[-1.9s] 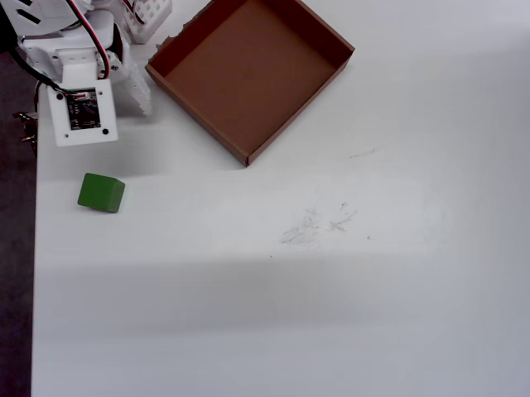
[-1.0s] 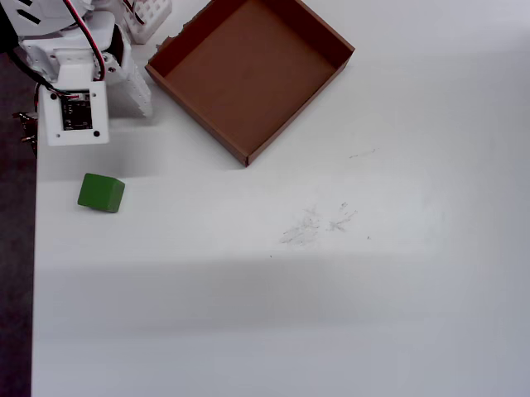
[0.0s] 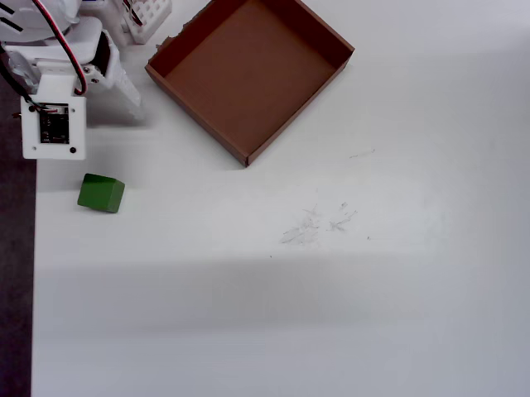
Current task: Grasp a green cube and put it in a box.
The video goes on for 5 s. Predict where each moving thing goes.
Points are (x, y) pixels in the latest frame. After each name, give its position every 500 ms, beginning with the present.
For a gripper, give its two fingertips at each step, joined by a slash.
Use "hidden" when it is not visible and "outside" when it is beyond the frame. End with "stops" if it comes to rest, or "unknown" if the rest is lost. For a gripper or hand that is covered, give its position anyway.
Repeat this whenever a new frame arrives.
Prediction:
green cube: (101, 193) (101, 193) (101, 193) (101, 193) (100, 192) (100, 191) (99, 191) (99, 191) (98, 190) (125, 167) (198, 116)
gripper: (90, 127)/(115, 142) (62, 179)/(89, 200) (59, 211)/(83, 230) (72, 216)/(95, 235) (83, 200)/(103, 216) (78, 211)/(95, 225) (75, 223)/(86, 233) (84, 215)/(97, 226) (83, 211)/(90, 216) (85, 206)/(92, 212) (170, 153)/(179, 157)

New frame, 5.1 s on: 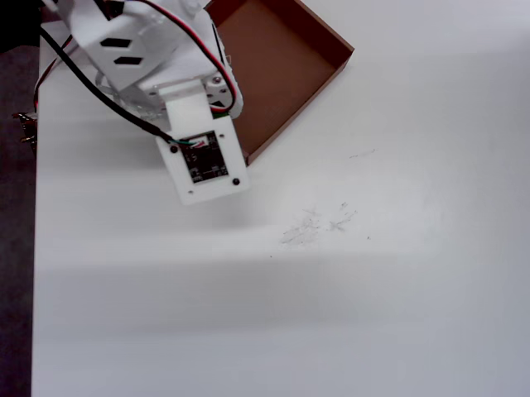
green cube: (212, 106) hidden hidden hidden (239, 91) stops
gripper: (189, 140)/(198, 143) (227, 107)/(237, 108) (234, 108)/(245, 108) (227, 118)/(246, 120) (189, 179)/(211, 188) (100, 197)/(105, 200) (103, 126)/(104, 126) (104, 113)/(105, 113) (105, 113)/(110, 115) (105, 112)/(108, 114) (111, 112)/(116, 114)

